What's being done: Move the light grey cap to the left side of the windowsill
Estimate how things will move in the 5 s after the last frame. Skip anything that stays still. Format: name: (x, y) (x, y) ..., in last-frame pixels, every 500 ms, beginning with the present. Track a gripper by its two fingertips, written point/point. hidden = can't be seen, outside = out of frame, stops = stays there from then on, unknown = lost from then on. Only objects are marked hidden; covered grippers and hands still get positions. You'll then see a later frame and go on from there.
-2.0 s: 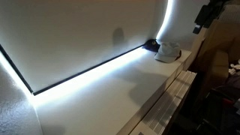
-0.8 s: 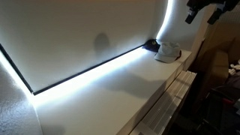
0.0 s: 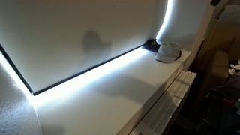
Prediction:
gripper: (211, 5)/outside outside outside (206, 2)/outside (203, 11)/(184, 8) (190, 15)/(179, 11) (175, 20)/(172, 15) (167, 19)/(168, 13) (180, 18)/(183, 14) (184, 20)/(189, 17) (181, 24)/(186, 21)

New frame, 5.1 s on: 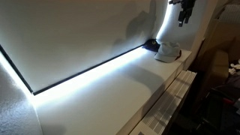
gripper: (181, 27)/(186, 24) (180, 32)/(185, 28) (174, 34)/(179, 33) (172, 39)/(177, 37) (170, 48)/(175, 45) (169, 46)/(174, 44) (169, 49)/(175, 47) (169, 56)/(175, 52) (169, 56)/(175, 52) (169, 56)/(173, 51) (171, 55)/(172, 53)

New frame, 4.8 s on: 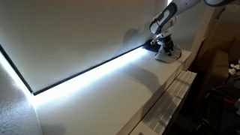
light grey cap: (168, 54) (168, 48) (167, 42) (166, 40) (165, 44) (162, 47) (168, 45) (168, 37) (166, 27) (147, 34) (137, 53)
gripper: (170, 56)/(173, 53) (172, 51)/(173, 51) (172, 36)/(172, 36) (169, 35)/(169, 35) (169, 39)/(169, 39) (169, 42)/(169, 42) (173, 40)/(173, 40) (198, 31)/(198, 31) (175, 21)/(175, 21) (152, 27)/(152, 27) (142, 46)/(142, 46)

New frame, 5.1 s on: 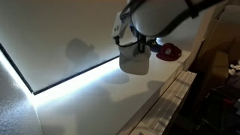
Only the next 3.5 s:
light grey cap: (135, 58) (125, 69) (121, 82) (120, 87) stops
gripper: (142, 51)/(142, 51) (135, 61)/(135, 61) (126, 62)/(126, 60) (134, 63)/(135, 54) (161, 51)/(165, 42) stops

